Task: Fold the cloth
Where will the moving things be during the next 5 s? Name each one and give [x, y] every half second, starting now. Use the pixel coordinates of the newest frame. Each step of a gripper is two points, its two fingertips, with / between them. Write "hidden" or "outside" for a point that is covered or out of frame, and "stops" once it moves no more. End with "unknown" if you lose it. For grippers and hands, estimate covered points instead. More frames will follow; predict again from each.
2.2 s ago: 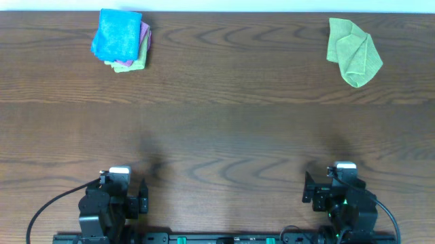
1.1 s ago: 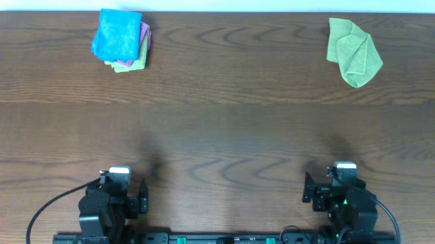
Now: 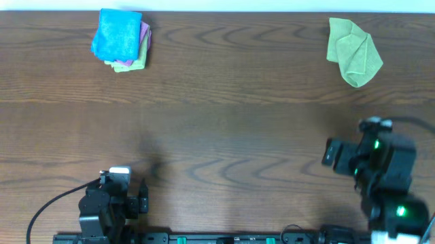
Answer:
light green cloth: [353, 52] [353, 52] [353, 52] [353, 52] [353, 51] [350, 54] [345, 62] [340, 70] [270, 87] [228, 113] [229, 113]
robot's right gripper: [329, 138]/[368, 146] [352, 80]/[392, 93] [369, 60]/[403, 76] [350, 59]/[375, 71] [348, 58]/[368, 70] [351, 65]/[361, 71] [359, 65]/[359, 65] [338, 68]/[338, 68] [252, 75]/[252, 75] [217, 139]/[232, 132] [209, 122]/[232, 111]

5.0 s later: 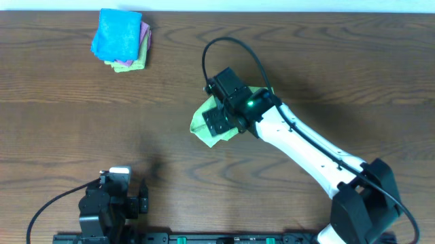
light green cloth: [229, 113] [229, 113] [229, 113] [229, 113] [247, 87] [255, 73] [246, 85] [239, 102] [232, 117] [229, 119] [231, 121]
robot's right gripper: [209, 122]/[232, 111] [249, 91]/[271, 88] [262, 92]/[282, 93] [268, 92]/[268, 92] [268, 59]/[268, 59] [261, 44]/[261, 44] [248, 64]/[248, 64] [259, 74]/[259, 74] [201, 77]/[201, 77] [252, 55]/[275, 52] [246, 93]/[264, 87]

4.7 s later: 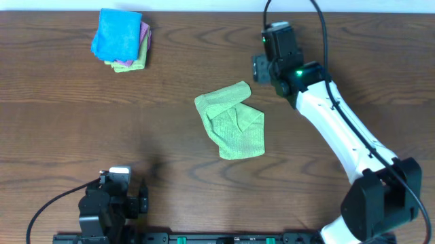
light green cloth: [231, 121] [231, 121] [231, 121] [231, 121] [232, 121] [232, 121] [253, 114] [268, 109] stops
robot's left gripper: [110, 175]/[144, 178] [118, 164]/[151, 171] [121, 165]/[154, 172] [121, 165]/[154, 171] [121, 165]/[154, 171] [122, 165]/[155, 172] [131, 161]/[163, 172] [135, 160]/[166, 171] [150, 151]/[175, 156] [176, 136]/[194, 131] [197, 134]/[212, 123]
robot's right gripper: [258, 65]/[284, 61] [238, 108]/[255, 102] [228, 129]/[242, 122] [228, 126]/[240, 120] [229, 122]/[235, 118] [239, 115]/[239, 115] [303, 89]/[304, 89] [320, 97]/[335, 98] [313, 87]/[326, 90] [310, 89]/[321, 92] [310, 89]/[320, 92]

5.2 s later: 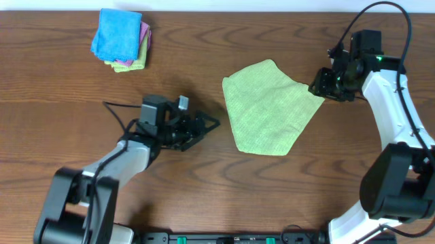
light green cloth: [268, 109] [268, 109] [268, 109] [268, 109] [268, 103] [253, 99] [253, 98] [254, 98] [252, 98] [250, 98] [248, 98]
robot's left gripper: [206, 134]/[220, 123] [221, 137]/[234, 124] [234, 142]/[248, 128] [241, 142]/[248, 135] [237, 121]/[237, 121] [217, 104]/[217, 104] [226, 91]/[227, 90] [240, 92]/[242, 91] [237, 103]/[260, 97] [212, 94]/[234, 86] [196, 115]/[221, 109]
robot's right gripper: [310, 89]/[320, 92] [310, 89]/[319, 92] [309, 89]/[319, 91] [309, 90]/[319, 92] [309, 93]/[318, 96] [289, 105]/[300, 107] [263, 108]/[274, 108] [269, 108]/[279, 109] [279, 107]/[289, 109] stops

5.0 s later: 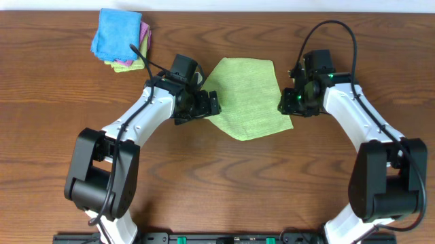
light green cloth: [247, 98] [247, 98] [251, 94] [254, 90] stops
robot's left gripper: [196, 115]/[221, 108] [202, 119]/[227, 113] [223, 105]/[226, 104] [245, 82]/[246, 81] [232, 90]/[258, 85] [238, 91]/[262, 85] [244, 92]/[267, 86] [247, 87]/[269, 82] [246, 86]/[268, 81] [261, 89]/[261, 89] [233, 96]/[234, 95]
robot's right gripper: [279, 108]/[289, 109] [279, 108]/[289, 109] [283, 112]/[285, 112] [307, 103]/[314, 104] [307, 106]/[314, 108] [305, 106]/[312, 108] [305, 106]/[312, 108] [305, 106]/[312, 108] [305, 106]/[312, 108] [303, 106]/[310, 108] [301, 111]/[312, 113]

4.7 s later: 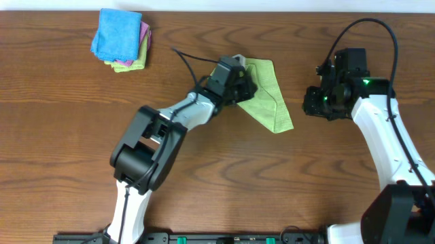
light green cloth: [255, 89] [252, 93] [247, 96] [245, 96] [244, 97] [243, 98] [236, 83] [235, 61] [238, 44] [236, 78] [238, 96]
robot's left gripper: [255, 88]/[255, 88] [227, 103]/[227, 103] [216, 120]/[217, 120] [213, 123]/[213, 123] [212, 123]/[213, 123] [212, 124]/[213, 124] [195, 94]/[195, 94] [191, 32]/[191, 32] [192, 33]/[192, 32] [191, 85]/[192, 85] [197, 116]/[198, 116]
robot's right gripper: [303, 106]/[311, 108] [295, 121]/[308, 124] [288, 124]/[301, 129] [281, 123]/[293, 131] [268, 124]/[277, 129] [273, 127]/[274, 127] [278, 96]/[278, 96] [286, 36]/[286, 36] [287, 24]/[287, 24] [283, 80]/[283, 80] [284, 111]/[284, 111]

